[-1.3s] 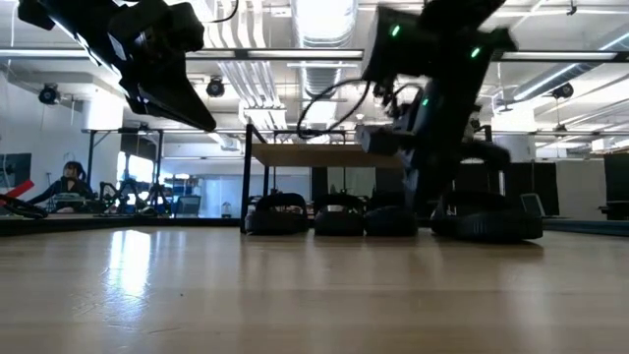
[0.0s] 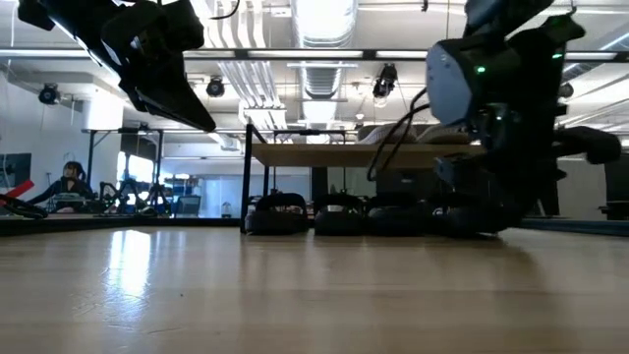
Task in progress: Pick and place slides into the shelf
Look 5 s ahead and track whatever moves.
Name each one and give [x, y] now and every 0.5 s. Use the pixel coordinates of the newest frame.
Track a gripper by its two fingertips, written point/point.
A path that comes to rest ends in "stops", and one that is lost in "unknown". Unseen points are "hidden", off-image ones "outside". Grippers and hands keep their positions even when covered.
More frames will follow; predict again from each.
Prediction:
robot's left gripper: [213, 124]/[213, 123] [213, 124]/[213, 124] [213, 124]/[213, 124] [219, 125]/[219, 124] [273, 61]/[274, 60] outside outside outside outside outside [150, 38]/[149, 36]
robot's right gripper: [516, 223]/[516, 223] [496, 217]/[496, 217] [484, 215]/[484, 215] [530, 130]/[530, 130] [469, 50]/[469, 50] outside outside outside outside outside [505, 40]/[505, 40]

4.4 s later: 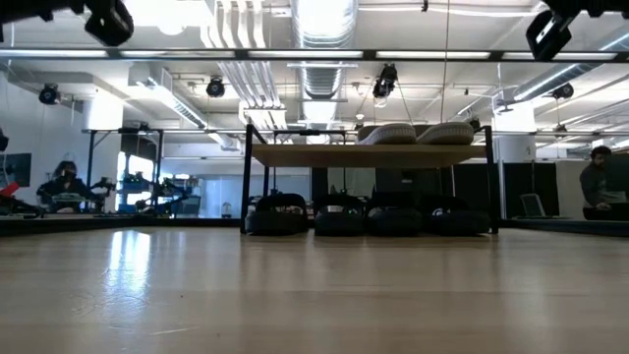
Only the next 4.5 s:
robot's left gripper: outside [147, 26]/[146, 24] [155, 61]/[154, 60] [159, 71]/[158, 70] stops
robot's right gripper: outside [506, 34]/[506, 34] [499, 70]/[499, 70] [493, 90]/[493, 90] [493, 88]/[493, 88] [493, 85]/[493, 85] [494, 91]/[494, 91] [502, 85]/[502, 85] stops

